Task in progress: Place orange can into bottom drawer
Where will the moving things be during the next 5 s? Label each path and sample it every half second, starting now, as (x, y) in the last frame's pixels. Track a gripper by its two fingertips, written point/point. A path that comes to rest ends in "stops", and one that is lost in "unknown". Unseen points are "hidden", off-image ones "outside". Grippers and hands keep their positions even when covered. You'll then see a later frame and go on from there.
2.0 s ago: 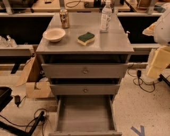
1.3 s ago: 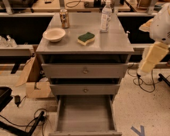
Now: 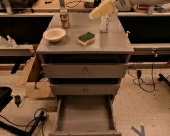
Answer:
robot gripper with yellow fingers: (91, 17)/(98, 7) (84, 15)/(92, 6) (78, 14)/(86, 5) (62, 12)/(71, 5) (55, 12)/(64, 5) (51, 13)/(61, 5) (53, 15)/(61, 7) (55, 16)/(62, 10) (53, 17)/(61, 11) (51, 18)/(60, 12) (52, 18)/(60, 13)

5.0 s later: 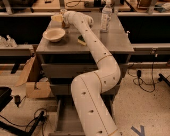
orange soda can: (65, 19) (62, 19) (61, 19) (61, 19) (59, 19) (59, 17) (65, 7) hidden hidden (80, 37) (77, 56)
robot gripper with yellow fingers: (52, 18)/(60, 13) (57, 18)/(59, 15) (57, 18)/(59, 15) (56, 18)/(59, 15) (54, 18)/(57, 15) (54, 14)/(57, 11) (60, 2)/(63, 0) outside outside (75, 35)/(78, 29) (73, 54)/(75, 48)

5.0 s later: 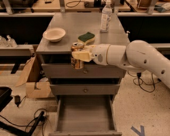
orange soda can: (77, 56) (77, 60) (75, 77) (73, 92) (71, 99) (68, 103) (62, 103) (61, 108) (65, 109) (70, 109) (73, 111)
robot gripper with yellow fingers: (73, 54)/(75, 48) (72, 58)/(75, 52) (71, 77)/(73, 70) (69, 94)/(71, 85) (68, 101)/(69, 92) (65, 105)/(66, 97) (59, 106)/(60, 97) (59, 110)/(59, 102) (64, 111)/(64, 104) (68, 112)/(69, 105) (71, 113)/(71, 106)

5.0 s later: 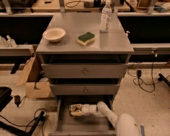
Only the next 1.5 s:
orange soda can: (73, 111) (72, 111) (71, 111) (74, 115)
robot gripper with yellow fingers: (71, 113)/(71, 106) (70, 114)/(71, 106) (70, 114)/(70, 106) (71, 119)/(74, 103)

